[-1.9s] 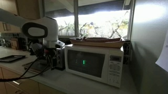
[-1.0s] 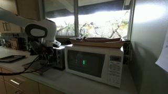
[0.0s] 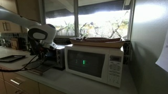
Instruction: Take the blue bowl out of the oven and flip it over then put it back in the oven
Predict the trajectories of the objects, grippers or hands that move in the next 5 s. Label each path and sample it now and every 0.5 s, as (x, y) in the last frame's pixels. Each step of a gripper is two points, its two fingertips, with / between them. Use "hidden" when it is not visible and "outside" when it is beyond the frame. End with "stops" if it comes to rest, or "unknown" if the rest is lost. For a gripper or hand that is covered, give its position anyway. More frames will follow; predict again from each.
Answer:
gripper: (42, 64)/(39, 58) (44, 60)/(43, 54) (43, 58)/(44, 51) (43, 59)/(43, 52) (43, 59)/(43, 52) (44, 58)/(45, 51) (45, 58)/(46, 51) (46, 56)/(47, 53) stops

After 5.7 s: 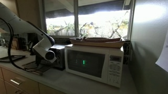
blue bowl: hidden hidden (44, 57) (41, 59) (39, 60) (38, 61) (38, 61) (38, 61) (38, 60) (37, 59) (38, 57)
gripper: (46, 57)/(46, 53) (44, 56)/(43, 53) (43, 57)/(42, 53) (41, 57)/(39, 53) (40, 57)/(37, 54) (38, 59)/(35, 55) (39, 62)/(37, 57) (41, 63)/(41, 60) (40, 63)/(40, 62) (38, 62)/(38, 62) (39, 58)/(39, 58)

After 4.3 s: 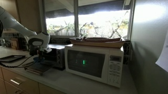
blue bowl: (39, 60) (37, 58) (40, 55) (43, 54) (46, 53) (48, 54) stops
gripper: (39, 62)/(39, 62) (38, 59)/(38, 59) (40, 57)/(40, 57) (43, 55)/(43, 55) (45, 55)/(45, 55) (47, 56)/(47, 55) (47, 55)/(47, 55) (46, 57)/(47, 55) (43, 60)/(46, 55) (44, 59)/(45, 53) (46, 55)/(45, 50)

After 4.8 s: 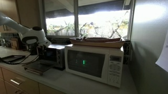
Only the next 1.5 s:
gripper: (46, 56)/(45, 50) (46, 54)/(43, 49) (42, 53)/(38, 49) (42, 49)/(37, 46)

